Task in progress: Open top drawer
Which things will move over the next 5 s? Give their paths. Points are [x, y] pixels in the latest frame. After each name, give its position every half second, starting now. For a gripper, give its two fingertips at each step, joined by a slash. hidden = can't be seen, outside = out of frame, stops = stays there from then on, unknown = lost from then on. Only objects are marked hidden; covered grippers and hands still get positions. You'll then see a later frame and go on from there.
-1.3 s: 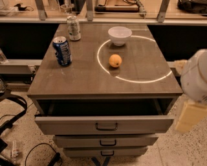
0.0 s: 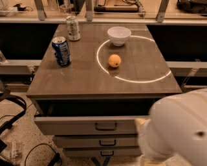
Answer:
gray drawer with black handle: [104, 118] [104, 118] [104, 118] [104, 118] [104, 118] [104, 118] [105, 121] [105, 124] [105, 126] [105, 127] [105, 128]
robot gripper: [136, 121]/[146, 165] [126, 128]/[133, 165] [116, 135]/[120, 165] [110, 137]/[111, 165] [111, 129]/[113, 164] [112, 125]/[114, 160] [113, 130]/[114, 153] [113, 137]/[114, 148] [114, 140]/[115, 148] [115, 142]/[116, 150] [116, 144]/[117, 152]

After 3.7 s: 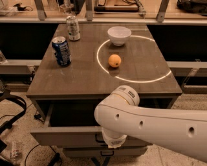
gray drawer with black handle: [105, 125] [105, 126] [105, 127] [105, 128] [105, 128] [105, 128] [105, 129] [105, 129] [105, 130] stops
robot gripper: [113, 139]/[114, 147] [114, 141]/[115, 148] [116, 143]/[116, 150] [120, 140]/[121, 147] [130, 127]/[132, 134] [140, 114]/[143, 121] [143, 112]/[146, 119] [141, 115]/[144, 122] [136, 120]/[138, 126] [130, 126]/[133, 131] [128, 133]/[131, 138]

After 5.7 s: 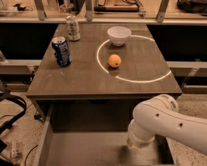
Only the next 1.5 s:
robot gripper: [128, 143]/[131, 148] [128, 142]/[131, 148] [127, 139]/[132, 153] [126, 135]/[134, 157]

